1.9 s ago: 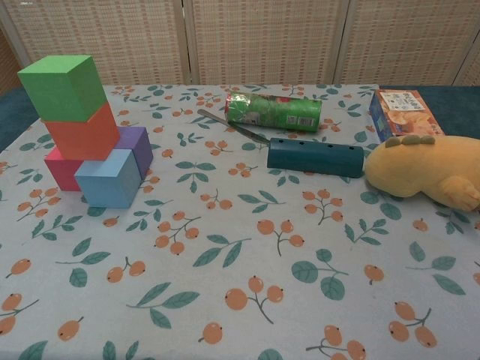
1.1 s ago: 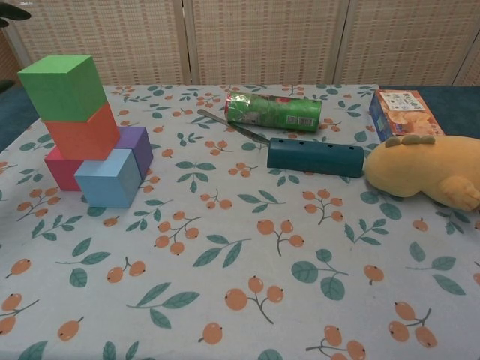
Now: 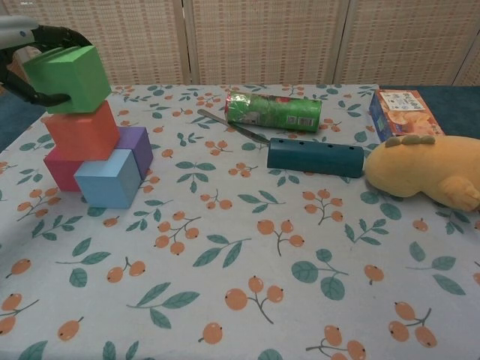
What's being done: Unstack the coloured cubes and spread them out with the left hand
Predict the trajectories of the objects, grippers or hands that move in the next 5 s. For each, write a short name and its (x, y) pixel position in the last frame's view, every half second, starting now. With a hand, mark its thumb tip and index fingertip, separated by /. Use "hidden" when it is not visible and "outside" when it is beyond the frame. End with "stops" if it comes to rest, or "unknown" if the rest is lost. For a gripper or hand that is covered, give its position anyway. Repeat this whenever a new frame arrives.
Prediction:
green cube: (68, 79) (11, 65) (1, 168) (3, 216) (3, 221) stops
orange cube: (83, 130) (83, 130) (83, 130) (83, 130) (83, 129) (84, 122) (87, 124) (92, 125) (123, 106) (164, 100) (179, 121)
left robot hand: (69, 97)/(92, 46) (0, 81)/(13, 23) outside outside outside (67, 139)/(97, 84) (76, 144)/(107, 89) (91, 141)/(117, 95) (126, 119)/(146, 81) (164, 114)/(181, 76) (182, 130)/(201, 87)

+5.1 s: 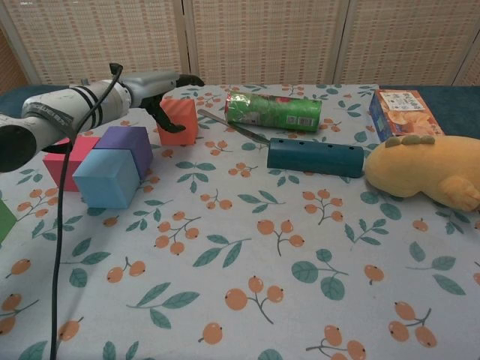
pink cube: (74, 164) (74, 164) (74, 164) (74, 164) (72, 158) (65, 139) (45, 120) (57, 129) stops
light blue cube: (107, 178) (107, 178) (107, 178) (107, 178) (107, 178) (107, 178) (107, 178) (107, 178) (107, 178) (125, 173) (151, 177)
left robot hand: (185, 128)/(203, 84) (139, 134)/(173, 78) (38, 140)/(74, 88) (49, 169)/(86, 122) (62, 171)/(93, 128) (58, 148)/(78, 110) (41, 127)/(54, 94) (53, 132)/(72, 89) (49, 159)/(83, 105) (101, 167)/(131, 118) (179, 181)/(223, 110)

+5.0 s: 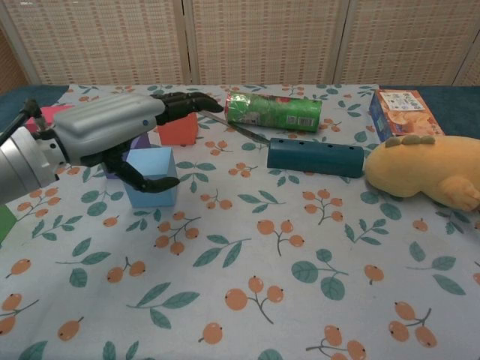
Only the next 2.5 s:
purple cube: (125, 152) (125, 152) (125, 152) (129, 143) (135, 130) (135, 131)
left robot hand: (179, 181)/(223, 110) (128, 162)/(164, 100) (92, 155)/(120, 105) (117, 138)/(139, 90) (120, 112)/(137, 59) (116, 111)/(134, 49)

